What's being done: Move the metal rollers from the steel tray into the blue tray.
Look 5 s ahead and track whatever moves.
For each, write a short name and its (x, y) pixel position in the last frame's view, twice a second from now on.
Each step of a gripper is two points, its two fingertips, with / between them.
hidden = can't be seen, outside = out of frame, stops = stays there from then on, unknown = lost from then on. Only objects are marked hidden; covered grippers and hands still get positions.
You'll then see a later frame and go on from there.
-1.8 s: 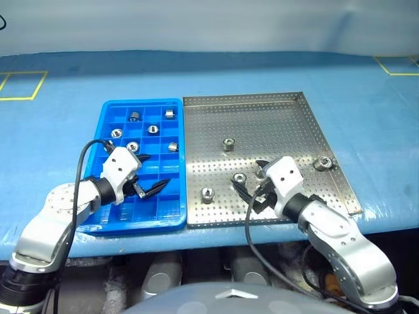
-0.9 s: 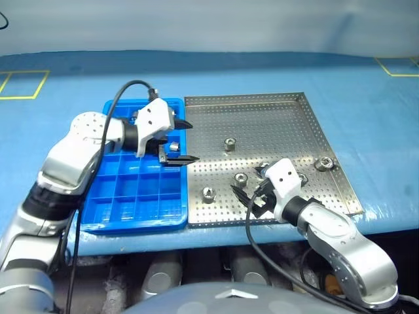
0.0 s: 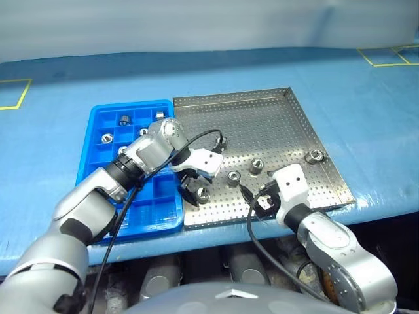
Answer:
metal roller: (203, 195) (202, 194) (207, 148) (119, 136) (118, 150) (115, 160) (107, 170) (101, 175) (98, 176) hidden hidden
metal roller: (221, 143) (220, 143) (219, 143) (238, 145) (237, 145) (234, 144) (228, 144) (222, 142) (219, 139) (197, 124) (171, 131)
metal roller: (257, 166) (255, 165) (254, 164) (272, 171) (271, 171) (269, 170) (263, 168) (258, 166) (256, 164) hidden hidden
metal roller: hidden hidden hidden (305, 183) (306, 183) (304, 183) (300, 178) hidden hidden (291, 173) (295, 176)
metal roller: (314, 156) (312, 155) (310, 154) (333, 168) (332, 168) (329, 166) (322, 161) (316, 157) (313, 155) (313, 156) (319, 159)
left gripper: (211, 183)/(198, 206) (207, 187)/(199, 203) (211, 139)/(212, 154) (122, 132)/(128, 139) (121, 145)/(126, 153) (133, 148)/(138, 158) (195, 125)/(204, 140) (218, 125)/(227, 139) (214, 133)/(222, 144) (193, 122)/(203, 131) (166, 129)/(178, 140)
right gripper: (240, 184)/(267, 173) (242, 182)/(271, 171) (231, 155)/(261, 142) (174, 164)/(194, 137) (174, 175)/(192, 147) (182, 179)/(201, 153) (214, 169)/(240, 150) (228, 164)/(257, 149) (229, 163)/(258, 148) (221, 162)/(249, 146) (208, 166)/(233, 147)

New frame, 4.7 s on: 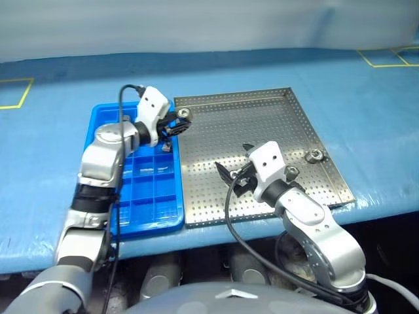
metal roller: hidden hidden hidden hidden (102, 174) (95, 179) (95, 179) hidden (122, 164) (127, 160) (123, 161)
metal roller: (184, 115) (163, 142) (142, 169) (133, 180) hidden hidden (115, 192) (121, 188) (135, 180) (142, 175) (139, 178)
metal roller: (234, 177) hidden hidden hidden (238, 179) (230, 177) (230, 175) (182, 142) (140, 179) (111, 193) (113, 200)
metal roller: hidden hidden (271, 171) (272, 172) (261, 168) (253, 164) (252, 164) (259, 166) (274, 173) (281, 177) (278, 177)
metal roller: (291, 173) (298, 178) (304, 183) (307, 184) (296, 176) (286, 171) (285, 170) (292, 174) (308, 186) (317, 192) (314, 192)
metal roller: (314, 156) (322, 161) (329, 166) (332, 169) (319, 160) (309, 154) (308, 152) (316, 157) (335, 170) (344, 178) (342, 177)
left gripper: (179, 114)/(191, 123) (157, 139)/(170, 151) (135, 163)/(148, 178) (132, 153)/(154, 175) (223, 134)/(234, 162) (234, 161)/(241, 186) (230, 166)/(234, 182) (180, 135)/(190, 146) (133, 174)/(149, 184) (107, 186)/(123, 197) (116, 175)/(136, 191)
right gripper: (215, 162)/(243, 145) (203, 169)/(227, 149) (190, 177)/(211, 154) (193, 180)/(214, 156) (234, 187)/(259, 167) (243, 186)/(272, 171) (242, 181)/(272, 165) (205, 175)/(229, 153) (169, 187)/(186, 158) (160, 195)/(174, 164) (170, 191)/(185, 162)

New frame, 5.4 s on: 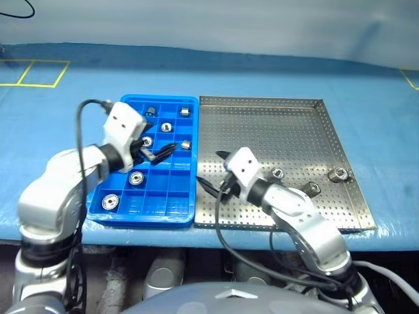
metal roller: hidden (97, 177) (87, 184) (92, 180) (97, 177) hidden (122, 161) (122, 161) (118, 163) (100, 173) (98, 175)
metal roller: (136, 179) hidden (108, 196) (112, 193) hidden (130, 182) (137, 178) (138, 177) (138, 177) hidden hidden
metal roller: (110, 202) hidden (84, 228) (88, 224) hidden hidden hidden hidden hidden hidden (92, 217)
metal roller: (276, 175) (257, 167) (247, 163) (250, 164) (243, 155) (193, 133) (164, 151) (164, 161) (164, 160) hidden hidden
metal roller: (311, 190) hidden hidden (286, 171) (290, 172) (301, 182) (311, 189) (312, 190) (312, 190) hidden (291, 175)
metal roller: (338, 175) (314, 158) (301, 150) (307, 153) (312, 155) (327, 165) (338, 174) (340, 175) (336, 173) (317, 160) hidden
left gripper: (153, 124)/(177, 144) (208, 119)/(227, 140) (215, 135)/(232, 160) (201, 147)/(219, 170) (189, 137)/(210, 159) (144, 137)/(173, 156) (120, 150)/(153, 164) (123, 146)/(158, 160) (147, 137)/(176, 157) (186, 139)/(209, 160) (190, 144)/(211, 165)
right gripper: (196, 176)/(216, 152) (242, 169)/(271, 157) (238, 157)/(260, 154) (242, 160)/(257, 158) (236, 152)/(250, 150) (187, 135)/(198, 128) (156, 152)/(167, 144) (153, 162)/(165, 148) (179, 159)/(195, 145) (254, 155)/(278, 149) (276, 166)/(301, 165)

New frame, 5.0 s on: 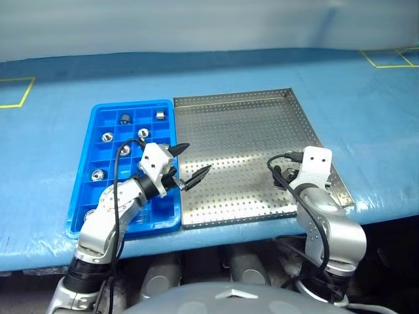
metal roller: (98, 175) (98, 175) (99, 174) (112, 167) (120, 163) (121, 162) (106, 170) (105, 171) stops
metal roller: hidden hidden hidden (129, 183) (136, 178) (137, 177) hidden hidden hidden hidden hidden
metal roller: hidden (143, 166) hidden (156, 162) (163, 159) (164, 158) hidden hidden hidden hidden hidden
metal roller: (291, 175) (291, 175) (263, 152) (202, 147) (184, 169) (185, 179) (173, 182) (171, 183) stops
metal roller: hidden hidden (316, 159) (331, 168) (338, 174) (339, 175) (327, 164) (325, 162) (322, 161) stops
left gripper: (190, 144)/(211, 165) (190, 147)/(211, 167) (169, 144)/(192, 163) (116, 152)/(147, 166) (115, 156)/(146, 167) (128, 148)/(158, 162) (166, 133)/(192, 150) (168, 136)/(195, 153) (171, 138)/(197, 155) stops
right gripper: (276, 166)/(301, 165) (283, 174)/(299, 171) (256, 150)/(270, 147) (195, 147)/(208, 140) (175, 173)/(189, 162) (165, 183)/(181, 163) (288, 139)/(319, 142) (296, 144)/(323, 152) (303, 149)/(327, 163) (307, 151)/(326, 166) (308, 150)/(324, 167)

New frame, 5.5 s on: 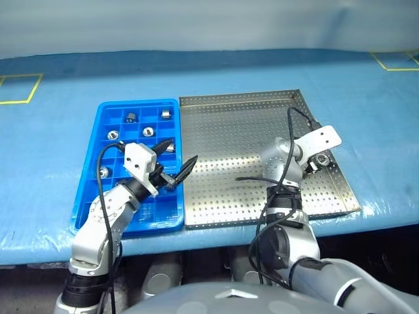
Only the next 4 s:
metal roller: (103, 172) (103, 172) (103, 173) (103, 174) (111, 168) (119, 163) (121, 162) (122, 162) hidden
metal roller: hidden hidden hidden hidden (158, 161) (163, 159) (165, 159) (166, 158) (156, 161)
metal roller: (170, 184) (170, 184) (170, 184) (170, 184) (176, 183) hidden hidden (186, 179) (178, 182)
metal roller: (321, 160) (322, 161) (320, 158) (290, 142) (204, 159) (165, 193) (157, 200) (156, 203) (150, 209)
left gripper: (172, 139)/(198, 156) (172, 140)/(197, 156) (172, 139)/(197, 155) (163, 142)/(189, 158) (127, 162)/(156, 176) (112, 174)/(143, 186) (118, 172)/(148, 185) (133, 166)/(161, 183) (155, 150)/(180, 170)
right gripper: (310, 150)/(321, 167) (316, 152)/(324, 168) (316, 151)/(323, 163) (286, 138)/(296, 145) (199, 164)/(212, 155) (161, 203)/(173, 185) (153, 210)/(165, 191) (171, 188)/(184, 167) (220, 164)/(240, 152)

